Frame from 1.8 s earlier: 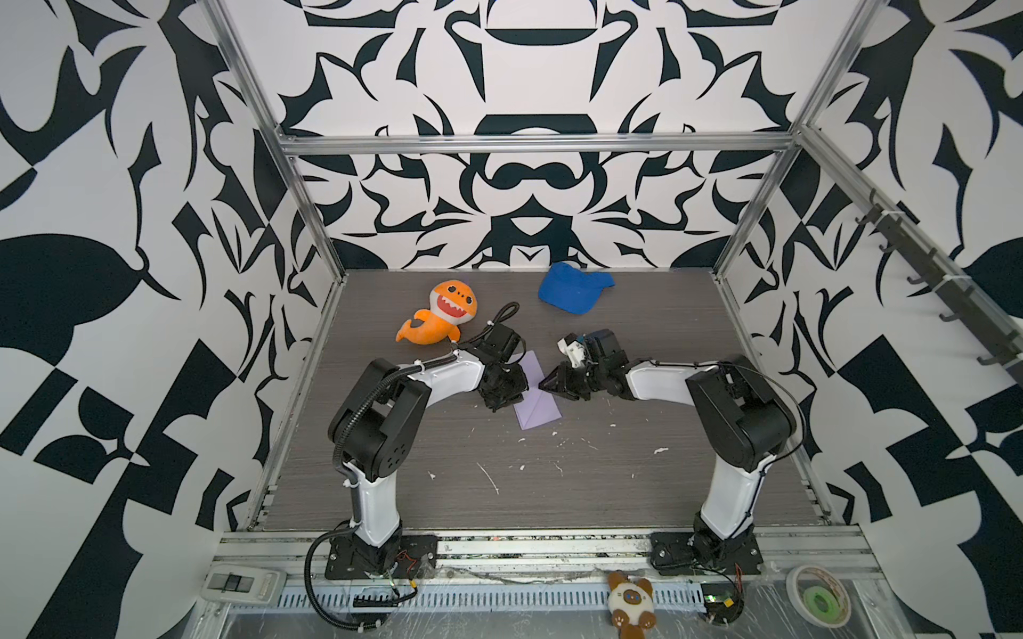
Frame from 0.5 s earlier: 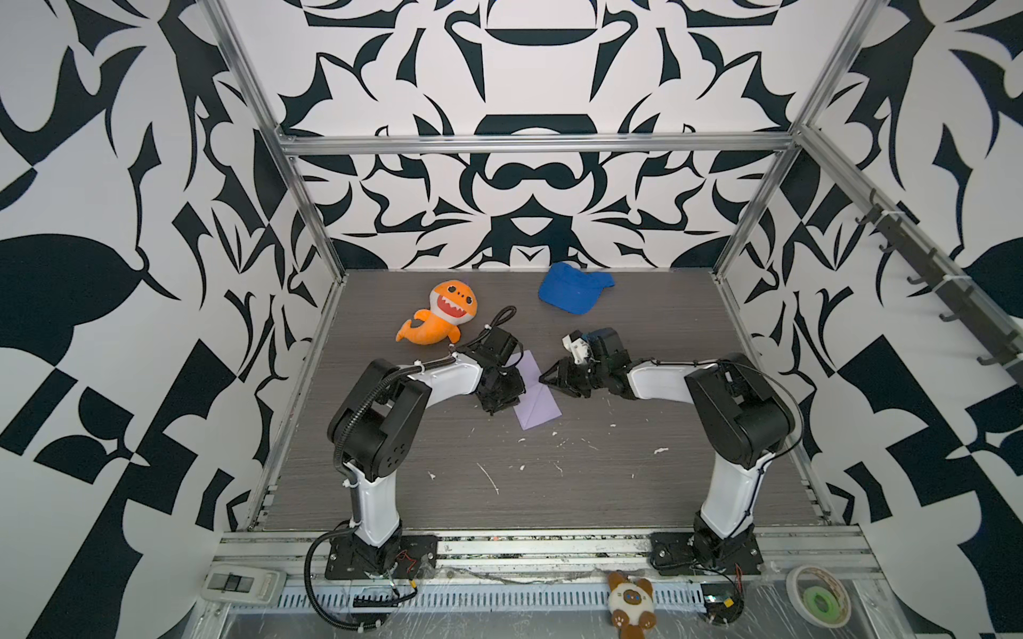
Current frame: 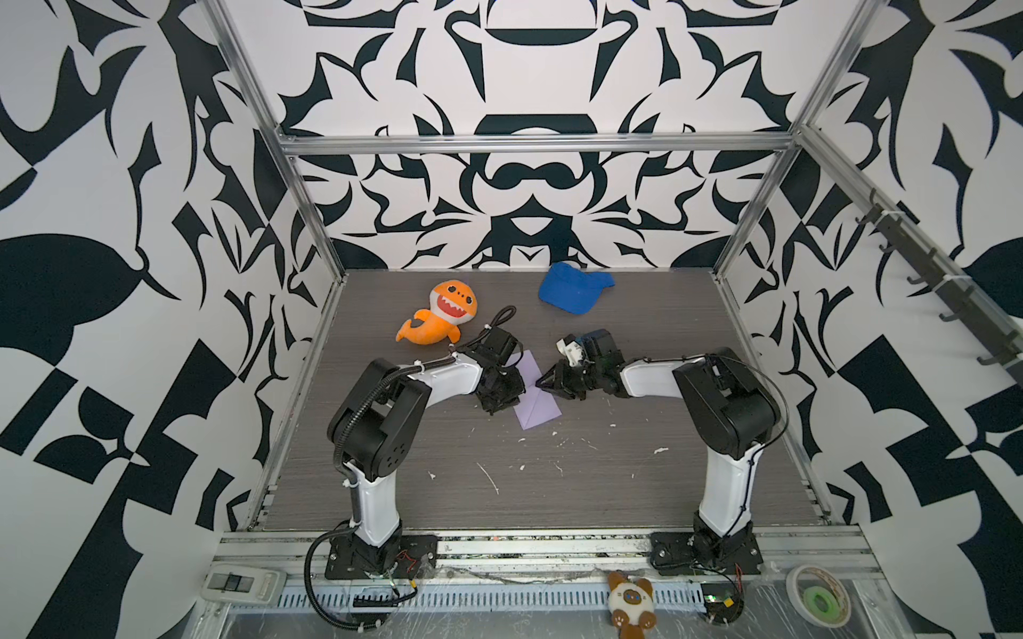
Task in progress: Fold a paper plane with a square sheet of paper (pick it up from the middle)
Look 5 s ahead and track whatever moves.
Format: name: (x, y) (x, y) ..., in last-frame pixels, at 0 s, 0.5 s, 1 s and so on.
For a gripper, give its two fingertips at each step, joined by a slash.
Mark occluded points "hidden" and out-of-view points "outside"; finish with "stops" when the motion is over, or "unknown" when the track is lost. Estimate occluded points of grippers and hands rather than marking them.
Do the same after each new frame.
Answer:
lavender paper sheet: (532, 390) (532, 390) (532, 390) (531, 390) (531, 390) (530, 390) (530, 390) (529, 382) (526, 343) stops
robot's left gripper: (518, 402)/(519, 402) (518, 402)/(519, 402) (518, 402)/(519, 402) (517, 402)/(518, 401) (517, 402)/(518, 401) (517, 402)/(518, 401) (517, 402)/(519, 401) (512, 401)/(517, 398) (501, 375)/(518, 354) (530, 360)/(538, 347) (531, 355)/(534, 349)
robot's right gripper: (536, 384)/(541, 387) (534, 385)/(539, 388) (537, 383)/(542, 386) (533, 385)/(537, 387) (537, 386)/(542, 390) (538, 386)/(541, 389) (531, 392)/(534, 396) (530, 395)/(531, 396) (531, 349)/(531, 349) (533, 338)/(533, 338) (533, 339)/(533, 339)

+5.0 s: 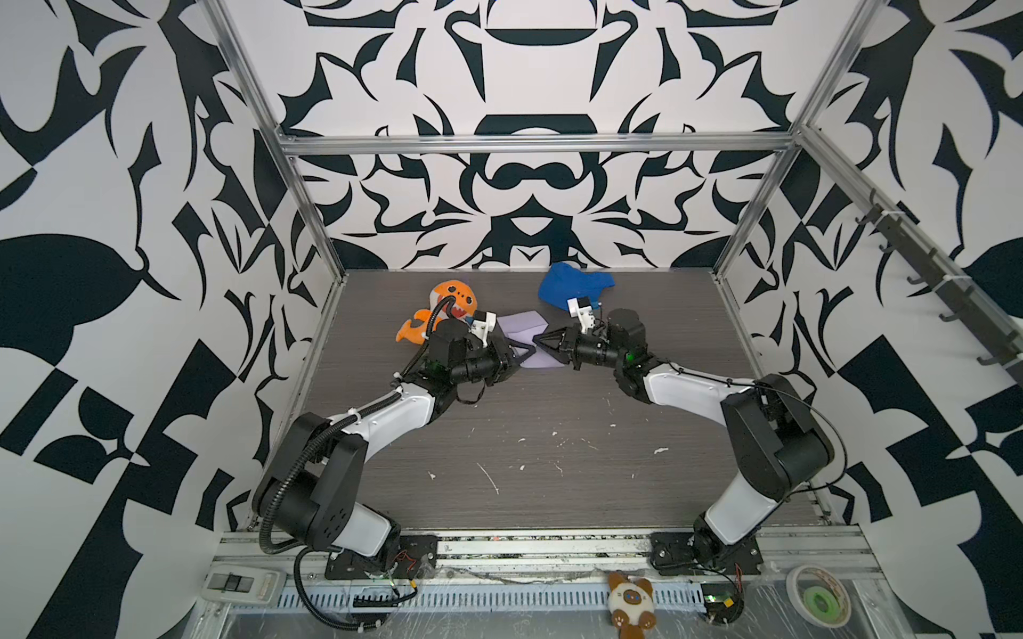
lavender paper sheet: (529, 340) (521, 339) (504, 347) hidden (486, 361) (500, 375) (500, 375) (500, 378) (513, 390) stops
robot's left gripper: (531, 355)/(534, 349) (531, 352)/(532, 351) (501, 359)/(501, 359) (448, 365)/(450, 365) (482, 382)/(485, 383) (506, 389)/(528, 389) (447, 392)/(477, 371) (445, 393)/(473, 369) (455, 399)/(481, 374) (478, 412)/(503, 387) (487, 412)/(509, 387)
robot's right gripper: (533, 339)/(533, 339) (533, 340)/(533, 340) (559, 334)/(568, 342) (574, 341)/(587, 347) (588, 354)/(601, 360) (589, 360)/(603, 366) (513, 386)/(525, 387) (497, 395)/(507, 397) (521, 409)/(531, 409) (521, 392)/(530, 394) (521, 392)/(530, 394)

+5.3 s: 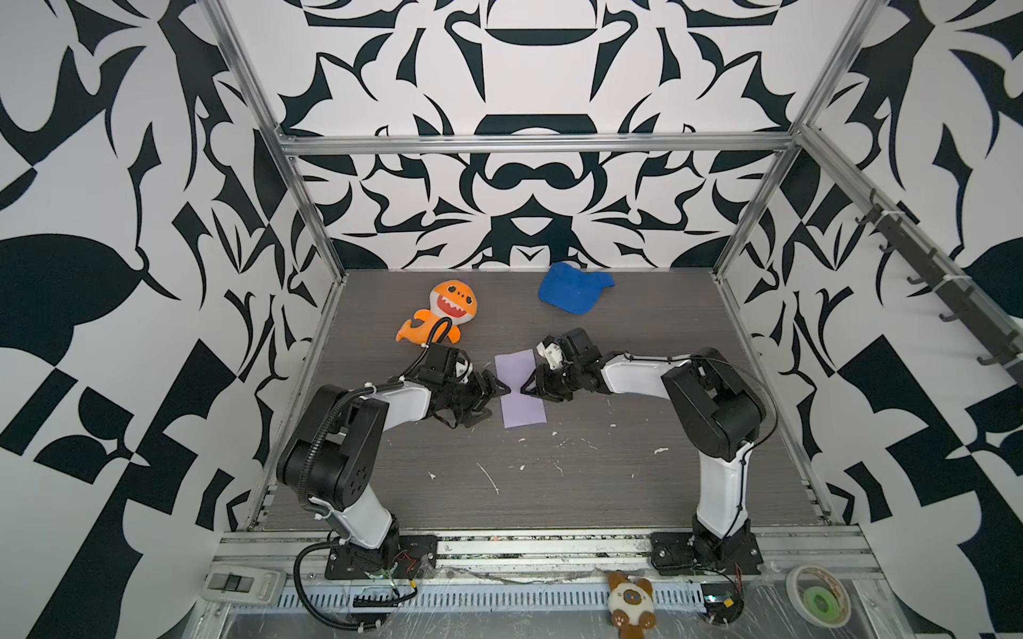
robot's left gripper: (491, 412)/(510, 391) (499, 404)/(513, 390) (505, 396)/(516, 386) (499, 393)/(509, 383) (504, 392)/(511, 384) (507, 391)/(508, 390) (506, 397)/(506, 396) (506, 395)/(506, 395) (506, 393)/(507, 393) (501, 397)/(506, 390) (496, 367)/(503, 358)
robot's right gripper: (522, 390)/(530, 393) (522, 387)/(530, 391) (522, 387)/(530, 391) (522, 387)/(530, 391) (522, 387)/(529, 391) (521, 387)/(529, 391) (529, 395)/(543, 386) (519, 422)/(528, 404) (511, 415)/(517, 403) (514, 408)/(514, 407) (515, 425)/(515, 425)

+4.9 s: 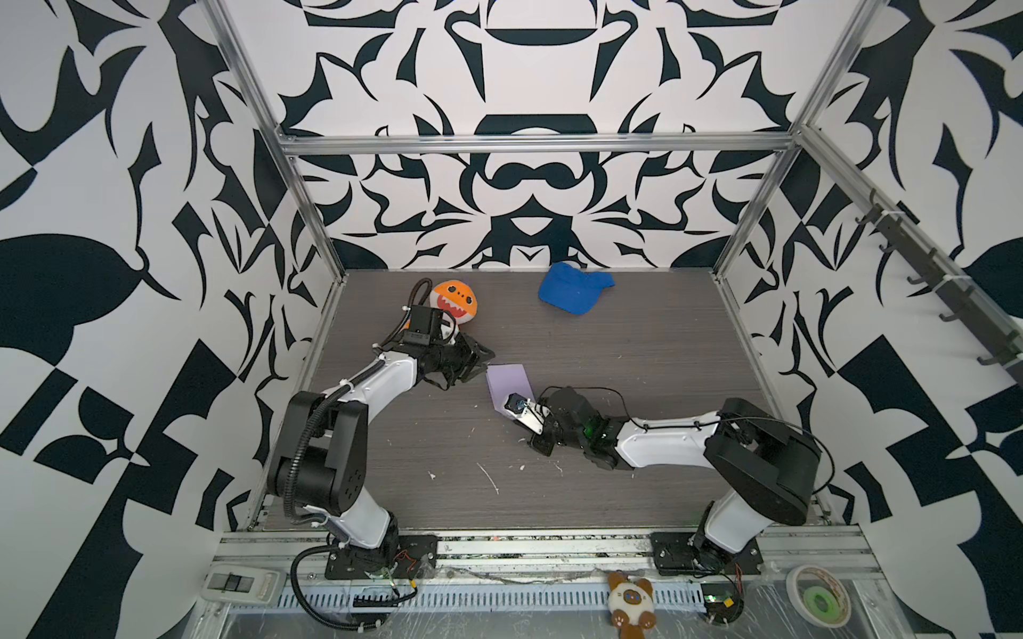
robot's left gripper: (488, 366)/(496, 355) (510, 388)/(513, 385) (507, 392)/(508, 391) (507, 391)/(507, 391) (507, 391)/(507, 391) (507, 392)/(507, 391) (507, 391)/(507, 391) (490, 384)/(494, 380) (505, 405)/(508, 402) (518, 412)/(519, 411) (517, 419)/(518, 418)

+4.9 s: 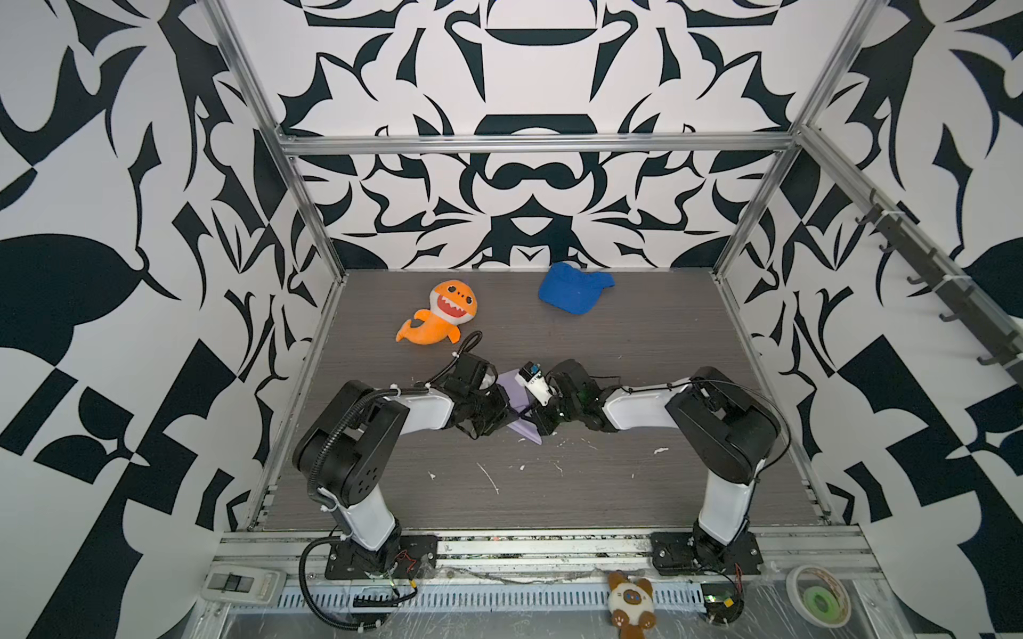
robot's right gripper: (521, 416)/(521, 416) (518, 416)/(519, 415) (517, 416)/(517, 415) (515, 416)/(516, 415) (515, 415)/(515, 415) (513, 416)/(515, 414) (522, 395)/(528, 393) (512, 424)/(512, 424) (515, 426)/(515, 426) (523, 432)/(523, 432) (529, 434)/(529, 434)

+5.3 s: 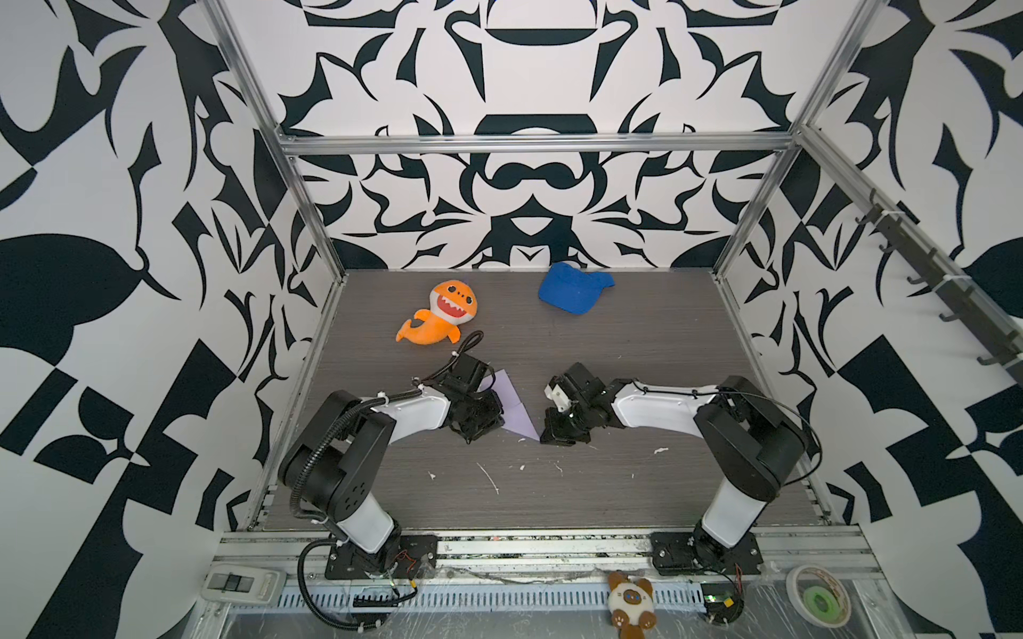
robot's left gripper: (501, 423)/(501, 423) (501, 423)/(501, 422) (499, 423)/(500, 422) (479, 421)/(480, 420) (491, 413)/(493, 411) (500, 415)/(501, 414) (499, 414)/(500, 414) (498, 414)/(499, 414) (499, 414)/(499, 414) (482, 391)/(495, 381) (466, 421)/(486, 399)
robot's right gripper: (543, 440)/(543, 440) (528, 423)/(528, 423) (526, 431)/(526, 431) (526, 431)/(527, 431) (524, 428)/(525, 428) (521, 425)/(522, 425) (507, 418)/(507, 418) (509, 422)/(509, 422) (538, 434)/(538, 434) (522, 402)/(529, 401) (512, 403)/(519, 400)

